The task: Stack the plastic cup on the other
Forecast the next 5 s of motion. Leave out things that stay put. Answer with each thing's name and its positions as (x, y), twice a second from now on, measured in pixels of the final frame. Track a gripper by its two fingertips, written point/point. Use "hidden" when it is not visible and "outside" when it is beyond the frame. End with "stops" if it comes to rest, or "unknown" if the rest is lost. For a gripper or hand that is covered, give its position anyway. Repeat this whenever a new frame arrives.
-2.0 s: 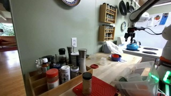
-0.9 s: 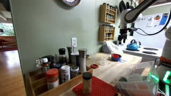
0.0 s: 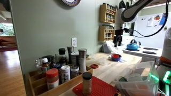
translucent plastic cup: (103, 61) (103, 61) (103, 61) (103, 61) (103, 61) (103, 61) (102, 61) (99, 54) (95, 51) (94, 55) (96, 57)
gripper: (119, 46)/(116, 47) (113, 49)/(109, 49) (111, 51)/(107, 52) (110, 53)/(106, 54) (108, 56)/(104, 58) (107, 58)/(103, 60) (105, 59)/(102, 60) (101, 50)/(99, 51) (96, 48)/(94, 49) (95, 51)/(93, 53) (97, 54)/(95, 55)

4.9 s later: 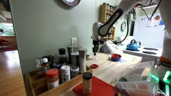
translucent plastic cup: (95, 57) (98, 56) (101, 56) (103, 55) (101, 56) (96, 59) (95, 59) (95, 59) (94, 59) (94, 59) (94, 58)
translucent plastic cup: (95, 58) (98, 57) (101, 57) (103, 56) (101, 57) (95, 59) (95, 60) (94, 60) (94, 60) (93, 60) (93, 59)
gripper: (96, 53)/(95, 55) (99, 54)/(97, 55) (102, 53)/(100, 56) (104, 53)/(102, 58) (104, 54)/(101, 59) (104, 54)/(101, 59) (101, 54)/(97, 57) (100, 56)/(95, 57) (97, 58)/(95, 58) (96, 58)/(96, 58) (98, 56)/(98, 56)

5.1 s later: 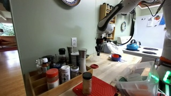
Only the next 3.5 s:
translucent plastic cup: (95, 58) (94, 57) (94, 57) (94, 57) (94, 57) (92, 57) stops
gripper: (98, 56)/(98, 56) (98, 55)/(98, 55) (97, 54)/(97, 55) (98, 54)/(98, 54) (97, 54)/(97, 54) (94, 54)/(94, 55) (92, 52)/(92, 55) (92, 51)/(92, 54)

